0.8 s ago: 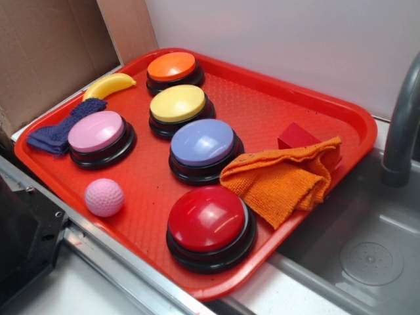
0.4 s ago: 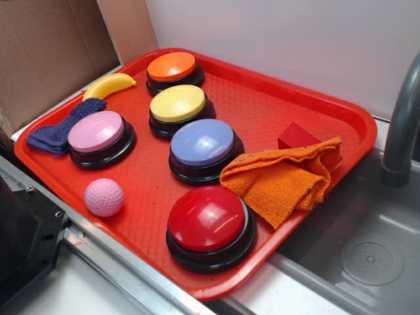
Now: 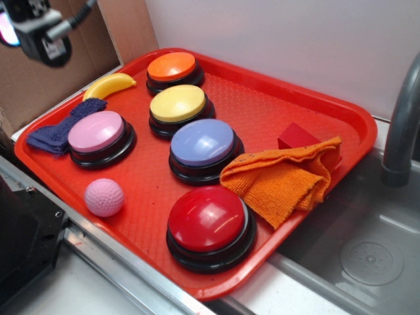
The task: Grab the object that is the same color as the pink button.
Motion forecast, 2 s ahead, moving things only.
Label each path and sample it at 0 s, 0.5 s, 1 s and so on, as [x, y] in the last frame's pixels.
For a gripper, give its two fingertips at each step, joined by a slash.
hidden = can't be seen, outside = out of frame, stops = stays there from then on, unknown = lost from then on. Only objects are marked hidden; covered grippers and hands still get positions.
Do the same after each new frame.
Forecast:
pink golf ball: [104, 198] [104, 198] [104, 198] [99, 175] [94, 153]
robot's right gripper: [18, 41]/[54, 53] [71, 118]/[108, 137] [90, 171]/[126, 193] [98, 190]/[132, 214] [93, 182]/[118, 199]

